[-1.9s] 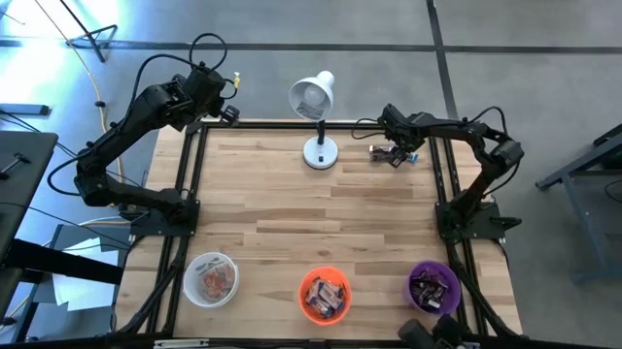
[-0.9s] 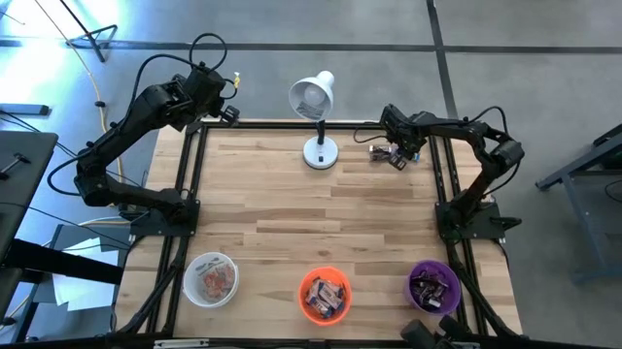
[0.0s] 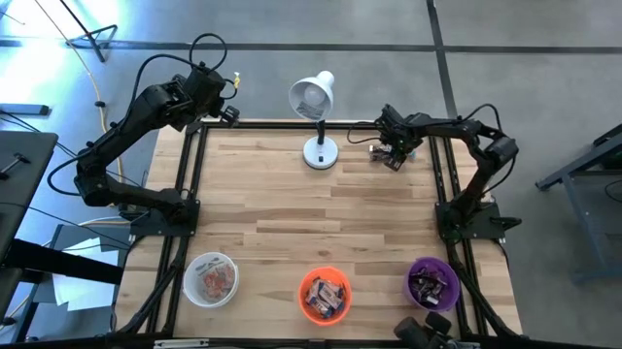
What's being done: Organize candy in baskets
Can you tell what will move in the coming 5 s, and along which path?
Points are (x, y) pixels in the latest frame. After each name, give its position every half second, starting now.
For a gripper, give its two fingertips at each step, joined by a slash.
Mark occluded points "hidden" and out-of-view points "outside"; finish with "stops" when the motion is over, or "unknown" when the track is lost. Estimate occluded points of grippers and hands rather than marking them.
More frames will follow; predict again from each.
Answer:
blue-tipped wrapped candy: (407, 153) (406, 152) (406, 151) hidden hidden hidden hidden hidden (322, 289) stops
robot's left gripper: (213, 95)/(217, 98) (214, 96)/(218, 99) (215, 97)/(219, 100) (215, 98)/(219, 100) (215, 97)/(219, 100) (218, 99)/(221, 102) (228, 108)/(231, 111) (227, 111)/(230, 114) (224, 115)/(228, 118) (231, 107)/(234, 110) (239, 96)/(242, 100)
robot's right gripper: (396, 157)/(400, 150) (397, 153)/(398, 150) (399, 154)/(399, 153) (395, 159)/(395, 159) (389, 175)/(389, 175) (353, 211)/(353, 211) (338, 268)/(338, 268) (328, 295)/(330, 293) (332, 286)/(337, 279) (353, 231)/(359, 224) (372, 169)/(378, 163)

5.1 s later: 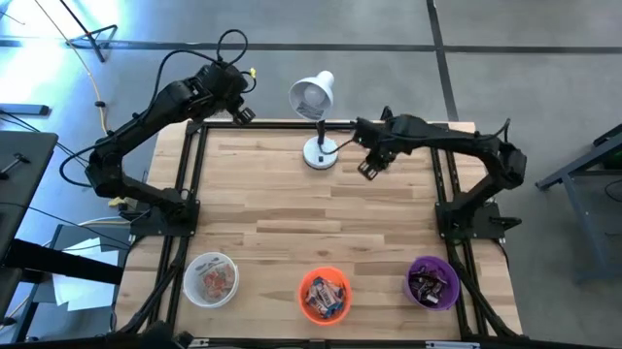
dark brown wrapped candy: hidden (379, 162) (379, 162) (379, 162) hidden hidden (421, 178) hidden hidden hidden (426, 285)
robot's left gripper: (236, 92)/(239, 96) (237, 79)/(240, 83) (240, 73)/(243, 76) (241, 70)/(244, 73) (241, 70)/(244, 73) (240, 72)/(243, 75) (237, 74)/(241, 77) (229, 69)/(233, 73) (221, 73)/(224, 76) stops
robot's right gripper: (374, 162)/(380, 157) (380, 164)/(386, 157) (380, 165)/(386, 157) (380, 169)/(386, 162) (382, 167)/(383, 167) (387, 171)/(387, 171) (394, 206)/(394, 206) (417, 266)/(418, 266) (437, 280)/(445, 278) (408, 243)/(419, 237) (393, 189)/(400, 179)

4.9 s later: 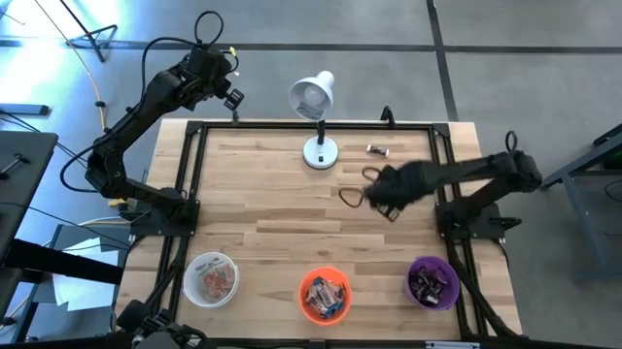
brown candy with silver ends: (377, 150) (377, 150) (377, 150) (378, 151) (378, 151) (379, 153) (388, 177) (395, 219) hidden hidden hidden
robot's left gripper: (220, 77)/(224, 80) (220, 77)/(224, 80) (220, 77)/(224, 80) (220, 77)/(224, 80) (220, 77)/(224, 80) (220, 77)/(224, 80) (223, 79)/(227, 81) (225, 80)/(228, 82) (229, 83)/(233, 85) (235, 93)/(239, 95) (234, 103)/(237, 105)
robot's right gripper: (397, 197)/(405, 188) (378, 156)/(385, 149) (384, 158)/(389, 150) (373, 157)/(376, 148) (371, 158)/(374, 150) (370, 159)/(371, 158) (377, 181)/(377, 181) (385, 215)/(385, 215) (411, 273)/(411, 273) (431, 285)/(435, 284) (419, 279)/(427, 274)

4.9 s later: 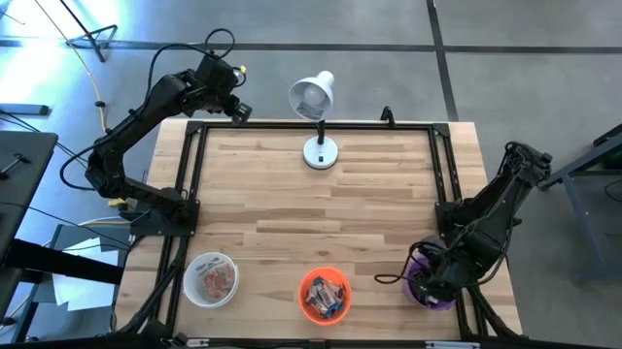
robot's left gripper: (233, 100)/(236, 103) (215, 118)/(218, 121) (199, 161)/(201, 162) (189, 132)/(192, 132) (194, 134)/(197, 136) (213, 149)/(213, 151) (228, 155)/(228, 158) (230, 154)/(230, 157) (231, 157)/(231, 160) (232, 164)/(231, 166) (232, 167)/(231, 170)
robot's right gripper: (425, 285)/(434, 281) (394, 246)/(399, 238) (394, 259)/(399, 250) (391, 245)/(395, 235) (383, 235)/(388, 225) (379, 229)/(384, 220) (372, 223)/(379, 214) (355, 221)/(363, 214) (338, 232)/(342, 223) (321, 236)/(317, 224) (323, 226)/(321, 218)

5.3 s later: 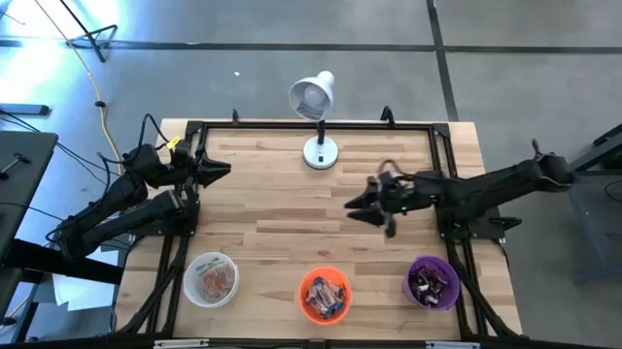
robot's left gripper: (232, 167)/(231, 170) (232, 164)/(231, 167) (232, 163)/(231, 166) (232, 163)/(231, 165) (232, 163)/(231, 166) (232, 164)/(233, 167) (242, 165)/(242, 168) (247, 173)/(247, 176) (248, 175)/(248, 178) (243, 173)/(243, 176) (241, 171)/(241, 174)
robot's right gripper: (347, 215)/(344, 208) (374, 203)/(371, 195) (397, 190)/(393, 181) (406, 190)/(403, 181) (401, 196)/(398, 187) (389, 210)/(388, 200) (388, 212)/(387, 202) (387, 213)/(386, 204) (387, 213)/(386, 204) stops

